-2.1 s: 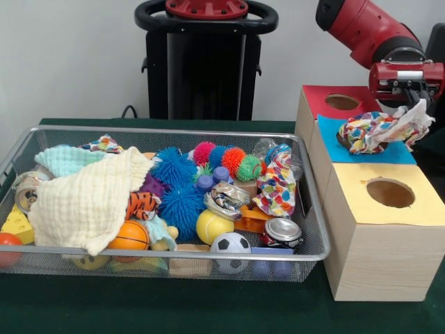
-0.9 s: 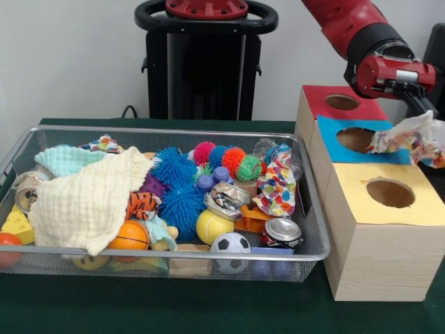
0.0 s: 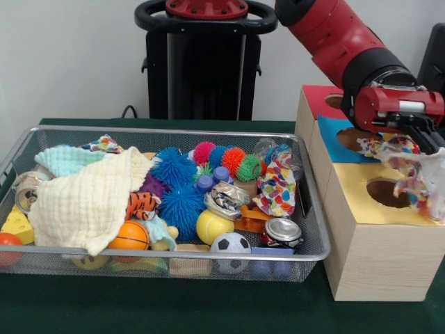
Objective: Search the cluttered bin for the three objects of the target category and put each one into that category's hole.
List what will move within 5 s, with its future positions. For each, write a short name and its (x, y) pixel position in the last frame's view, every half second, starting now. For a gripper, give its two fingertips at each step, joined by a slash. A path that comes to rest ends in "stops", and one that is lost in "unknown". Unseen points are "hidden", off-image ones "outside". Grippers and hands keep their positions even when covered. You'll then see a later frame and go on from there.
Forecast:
crumpled polka-dot paper: (414, 169) (414, 167) (414, 172) (413, 177) (403, 192) (393, 189) (394, 187) (404, 191) (408, 190) (411, 188) (413, 190)
gripper: (434, 147)/(434, 147) outside outside outside (396, 186)/(396, 186) (355, 191)/(355, 191) (349, 196)/(349, 196) (363, 193)/(363, 193) (382, 188)/(382, 188) (379, 201)/(379, 201) (381, 202)/(381, 202)

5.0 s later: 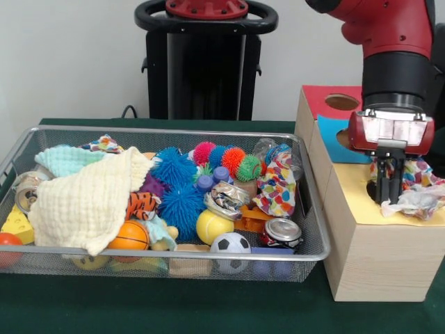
crumpled polka-dot paper: (413, 190) (403, 184) (404, 186) (407, 185) (408, 184) (409, 181) (410, 178) (410, 177) (410, 176) (410, 174) (410, 172)
gripper: (381, 202)/(381, 202) (378, 208)/(378, 208) (377, 203)/(377, 203) (381, 204)/(375, 202) (389, 203)/(370, 198) (387, 195)/(380, 193) (389, 186)/(389, 186) (388, 185)/(385, 184) (394, 181)/(367, 171) (410, 165)/(383, 154) (405, 150)/(403, 149)

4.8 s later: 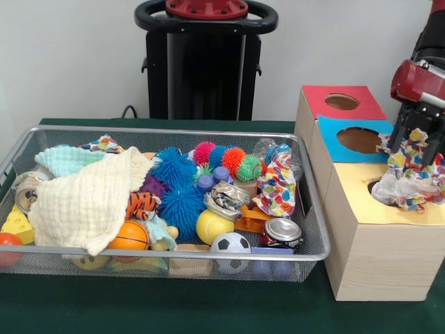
crumpled polka-dot paper: (410, 172) (410, 172) (410, 172) (410, 172) (410, 172) (410, 172) (410, 175) (409, 177) (413, 175) (415, 171) (411, 163)
gripper: (416, 156)/(393, 146) (413, 150)/(413, 150) (431, 149)/(431, 149) outside outside/(438, 129) outside/(423, 130) (424, 179)/(390, 171) (415, 195)/(382, 187) (424, 191)/(403, 187) (415, 186)/(415, 186) (411, 174)/(411, 174)

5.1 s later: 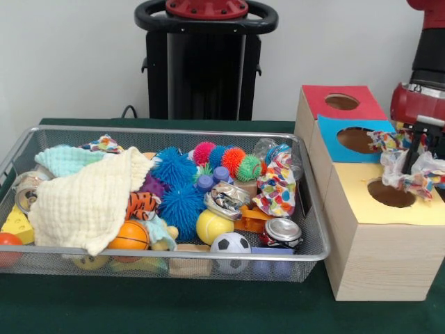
crumpled polka-dot paper: (410, 161) (390, 180) (404, 198) (415, 194) (421, 175) (416, 178) (403, 189) (377, 185) (367, 179) (364, 176) (376, 177)
gripper: (409, 174)/(409, 174) (377, 189)/(377, 189) (393, 214)/(393, 214) (413, 209)/(413, 209) (435, 197)/(435, 197) (424, 198)/(424, 198) (399, 201)/(399, 201) (363, 193)/(363, 193) (351, 186)/(351, 186) (349, 184)/(349, 184) (362, 184)/(362, 184)

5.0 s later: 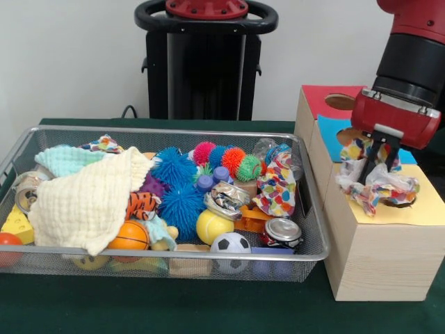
crumpled polka-dot paper: (376, 177) (391, 174) (399, 174) (393, 182) (389, 188) (389, 193) (389, 193) (390, 194) (390, 193) (389, 182) (384, 172)
gripper: (363, 184)/(363, 184) (380, 181)/(380, 181) (392, 182)/(392, 182) (384, 200)/(384, 200) (379, 223)/(379, 223) (381, 238)/(381, 238) (380, 238)/(380, 238) (381, 238)/(364, 233) (380, 236)/(363, 231) (391, 213)/(372, 206) (397, 193)/(372, 185)

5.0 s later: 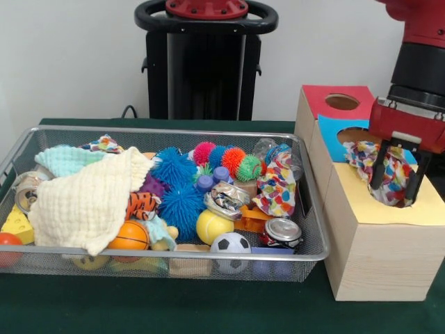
crumpled polka-dot paper: (384, 172) (388, 172) (390, 171) (394, 171) stops
gripper: (397, 192)/(372, 185) (394, 184)/(394, 184) (398, 183)/(398, 183) (420, 182)/(390, 174) (435, 175)/(407, 168) (423, 172)/(423, 172) (418, 170)/(416, 170) (433, 173)/(402, 165) (436, 168)/(404, 160) (441, 151)/(409, 142) outside/(418, 138)

